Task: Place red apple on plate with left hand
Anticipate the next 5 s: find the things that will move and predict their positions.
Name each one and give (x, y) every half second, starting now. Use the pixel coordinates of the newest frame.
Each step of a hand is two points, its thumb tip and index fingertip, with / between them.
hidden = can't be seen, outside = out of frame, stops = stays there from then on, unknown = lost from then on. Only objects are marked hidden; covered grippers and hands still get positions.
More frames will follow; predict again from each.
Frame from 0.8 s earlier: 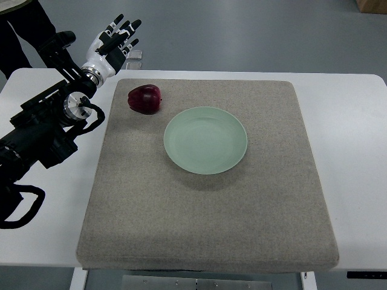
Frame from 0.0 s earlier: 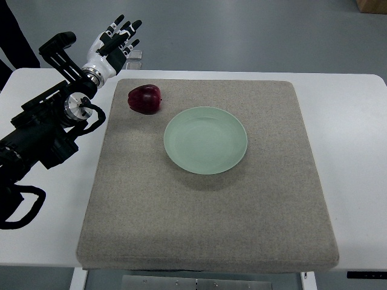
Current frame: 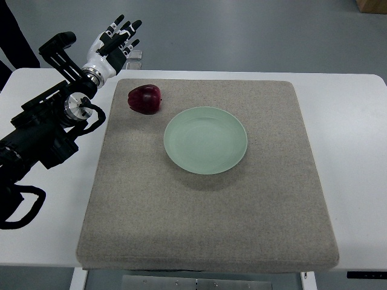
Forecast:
red apple: (145, 99) (145, 99) (145, 99) (145, 99) (145, 99) (145, 99) (144, 99) (143, 100) (142, 100) (150, 98) (184, 99)
black and white robot hand: (140, 22)/(123, 16) (141, 22)/(124, 16) (151, 25)/(133, 15) (182, 49)/(169, 23) (182, 78)/(184, 42) (157, 103)/(177, 64) (149, 109)/(170, 74) (144, 111)/(164, 81) (141, 113)/(159, 88) (150, 111)/(166, 85) (181, 114)/(201, 86)

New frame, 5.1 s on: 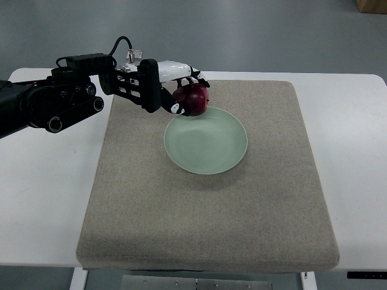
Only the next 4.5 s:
red apple: (191, 100) (203, 118) (204, 125) (206, 131) stops
black and white robot hand: (187, 115)/(209, 86) (200, 133)/(224, 105) (200, 139)/(225, 110) (198, 145)/(227, 111) (183, 133)/(211, 91) (162, 98)/(174, 53) (149, 64)/(144, 26) (143, 30)/(121, 13) (139, 25)/(117, 11) (136, 24)/(116, 10)

